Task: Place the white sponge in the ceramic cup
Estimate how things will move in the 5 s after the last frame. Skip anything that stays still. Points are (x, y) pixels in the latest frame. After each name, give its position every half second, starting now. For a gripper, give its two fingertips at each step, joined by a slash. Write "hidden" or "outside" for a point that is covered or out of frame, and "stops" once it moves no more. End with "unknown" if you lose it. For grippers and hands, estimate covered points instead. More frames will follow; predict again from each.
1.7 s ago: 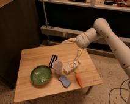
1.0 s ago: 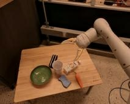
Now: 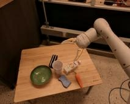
robot's right gripper: (72, 61)/(62, 46) (70, 60)/(56, 48) (70, 59)/(54, 51) (69, 64)/(52, 58) (70, 74)/(52, 74) (71, 79)/(54, 81) (70, 77)/(53, 82) (67, 75)/(51, 82) (67, 75)/(51, 83) (68, 74)/(55, 83) (68, 76)/(56, 86)

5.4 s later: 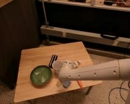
blue sponge: (65, 81) (65, 81) (65, 81) (64, 82) (65, 79) (65, 72) (65, 64) (61, 61) (59, 62) (56, 62) (57, 63)
robot's right gripper: (68, 76)/(58, 86) (66, 76)/(57, 86) (65, 77)/(58, 84) (63, 79)/(61, 80) (63, 79)/(62, 79) (63, 72)/(62, 73) (60, 59)/(59, 59) (48, 53)/(47, 53) (49, 57)/(48, 57) (51, 57)/(50, 57) (55, 57)/(48, 60)

